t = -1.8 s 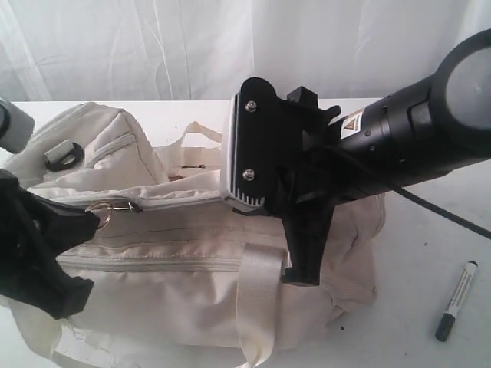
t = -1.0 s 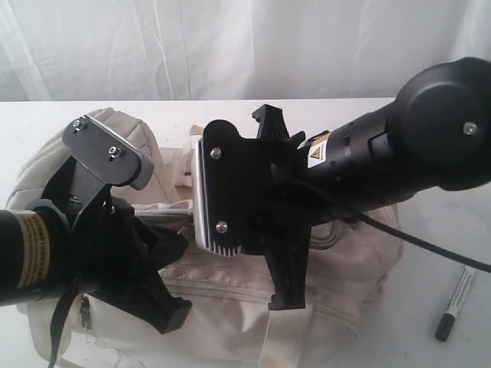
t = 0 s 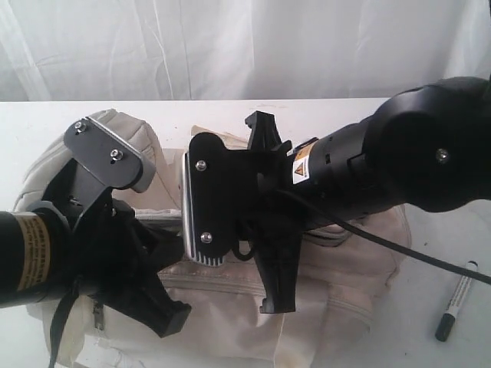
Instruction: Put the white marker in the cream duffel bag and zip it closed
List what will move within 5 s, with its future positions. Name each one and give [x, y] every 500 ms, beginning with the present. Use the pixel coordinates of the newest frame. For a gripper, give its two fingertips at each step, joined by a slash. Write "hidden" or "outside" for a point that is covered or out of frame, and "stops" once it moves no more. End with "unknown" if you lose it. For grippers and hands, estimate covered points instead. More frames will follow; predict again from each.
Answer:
robot's left gripper: [175, 181]/[180, 183] [124, 154]/[128, 156] [143, 144]/[148, 147] [182, 132]/[187, 135] [143, 123]/[148, 126] [113, 117]/[118, 120] [112, 119]/[117, 122] [114, 120]/[119, 123] [166, 136]/[171, 139] [168, 136]/[173, 139] [155, 139]/[159, 142]
robot's right gripper: [216, 228]/[216, 225] [217, 224]/[217, 221] [219, 225]/[219, 222] [227, 233]/[227, 230] [222, 225]/[222, 223] [212, 217]/[212, 214] [229, 208]/[230, 205] [246, 256]/[249, 220] [230, 234]/[236, 193] [221, 216]/[225, 192] [224, 208]/[224, 206]

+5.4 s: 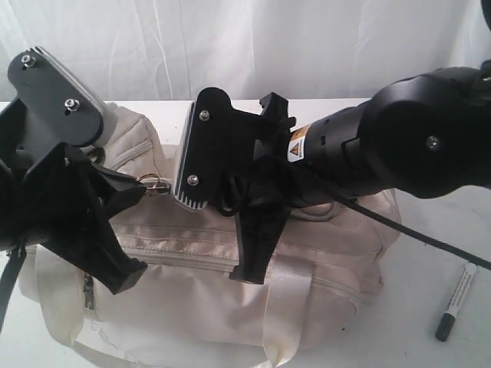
cream duffel bag: [204, 240] [206, 240] [210, 241] [211, 241] [212, 242] [213, 240] [213, 239] [213, 239] [214, 239] [218, 236] [222, 230]
robot's left gripper: [119, 125]/[124, 128] [137, 123]/[142, 126] [140, 122]/[180, 151] [123, 106]/[164, 138] [130, 107]/[171, 141] [171, 150]/[207, 204] [229, 169]/[242, 244] [249, 181]/[254, 253] [270, 201]/[273, 235] [259, 223]/[260, 228] [193, 296]/[194, 301]
robot's right gripper: [217, 200]/[217, 198] [219, 202]/[219, 199] [225, 206]/[225, 204] [220, 204]/[221, 196] [221, 200]/[222, 197] [217, 184]/[218, 180] [215, 177]/[215, 174] [211, 184]/[212, 181] [220, 184]/[220, 181] [220, 156]/[220, 153] [205, 108]/[206, 105]

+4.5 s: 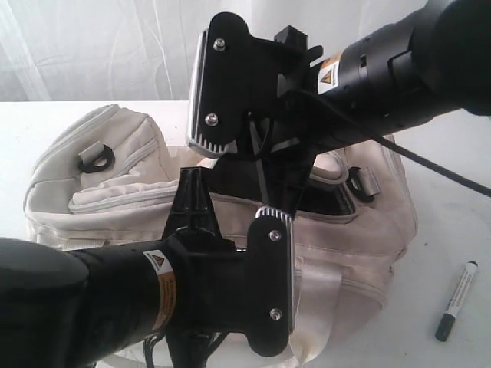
cream duffel bag: [218, 236] [222, 229] [228, 225] [233, 222] [238, 219] [237, 220] [236, 221] [236, 221] [238, 216] [243, 208] [240, 218]
robot's left gripper: [257, 223]/[258, 228] [191, 301]/[192, 306] [187, 294]/[188, 298] [206, 264]/[208, 269] [207, 165]/[210, 173] [210, 112]/[233, 187] [233, 141]/[243, 208] [232, 166]/[237, 192] [232, 189]/[234, 193] [220, 186]/[221, 191] [201, 232]/[203, 237]
robot's right gripper: [219, 153]/[220, 150] [204, 107]/[205, 104] [202, 99]/[203, 96] [205, 71]/[206, 68] [224, 48]/[225, 45] [216, 53]/[217, 50] [211, 58]/[212, 55] [208, 59]/[208, 56] [205, 12]/[206, 9] outside [231, 12]/[232, 9]

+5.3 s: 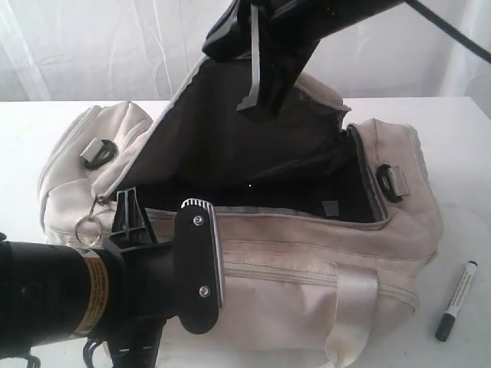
cream duffel bag: [237, 227] [235, 235] [234, 236] [234, 236] [234, 236] [225, 233] [213, 234] [211, 234] [210, 242] [209, 247] [209, 247]
robot's left gripper: [207, 232]/[208, 236] [224, 206]/[225, 212] [219, 203]/[227, 240] [212, 171]/[225, 229] [231, 162]/[243, 218] [217, 211]/[220, 217] [192, 256]/[195, 262] [189, 254]/[192, 260] [187, 255]/[190, 261] stops
robot's right gripper: [208, 54]/[209, 51] [190, 88]/[191, 85] [189, 107]/[190, 104] [183, 110]/[184, 107] [183, 99]/[183, 96] [190, 78]/[191, 75] [249, 55]/[250, 52] [251, 52]/[252, 49] [220, 121]/[234, 71] [248, 239]/[252, 186] [244, 298]/[247, 244]

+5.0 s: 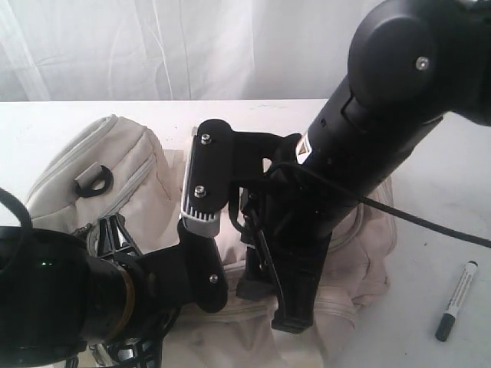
cream duffel bag: [209, 247] [209, 247] [209, 247] [210, 242] [211, 234] [212, 231] [215, 239] [220, 249] stops
robot's left gripper: [184, 257]/[187, 263] [185, 257]/[188, 263] [184, 257]/[187, 263] [183, 262]/[187, 268] [162, 318]/[164, 324] [153, 330]/[156, 336] [161, 329]/[164, 335] [187, 283]/[191, 289] [187, 257]/[191, 263] [181, 259]/[185, 265] [181, 262]/[185, 267]
robot's right gripper: [242, 297]/[245, 244] [240, 267]/[241, 243] [235, 208]/[235, 206] [271, 108]/[272, 106] [296, 60]/[297, 58] [291, 44]/[292, 43] [300, 86]/[301, 85] [301, 100]/[331, 72] [336, 106]/[376, 84] [440, 164]/outside [484, 278]/outside

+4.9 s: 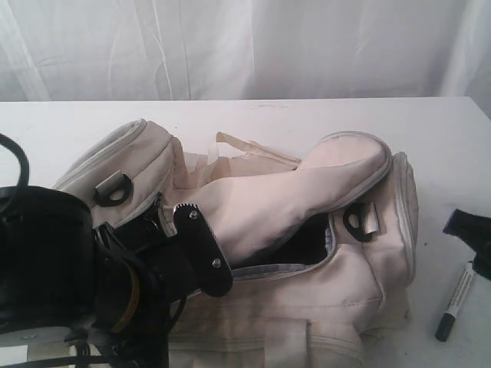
white marker: [456, 301] [456, 301] [456, 301] [456, 301] [464, 307] [464, 245] [418, 171] [328, 161] [263, 183] [197, 204] [127, 290]
cream duffel bag: [222, 251] [222, 251] [221, 251] [221, 251] [221, 251] [221, 251] [221, 251] [220, 252] [217, 253] [213, 255] [212, 256]
robot's left gripper: [181, 262]/[185, 267] [180, 267]/[184, 272] [177, 271]/[182, 277] [177, 272]/[181, 277] [178, 271]/[182, 276] [178, 271]/[182, 276] [178, 269]/[182, 275] [176, 220]/[180, 225] [139, 163]/[184, 207] [9, 29]/[68, 73] outside/[47, 86]
robot's right gripper: [483, 265]/outside [460, 277]/outside [458, 281]/outside [436, 292]/[481, 314] [458, 303]/[473, 310] [461, 246]/[476, 253] [423, 143]/[436, 148] [309, 160]/[321, 162] [261, 144]/[274, 143] [194, 213]/[207, 209] [117, 297]/[130, 290]

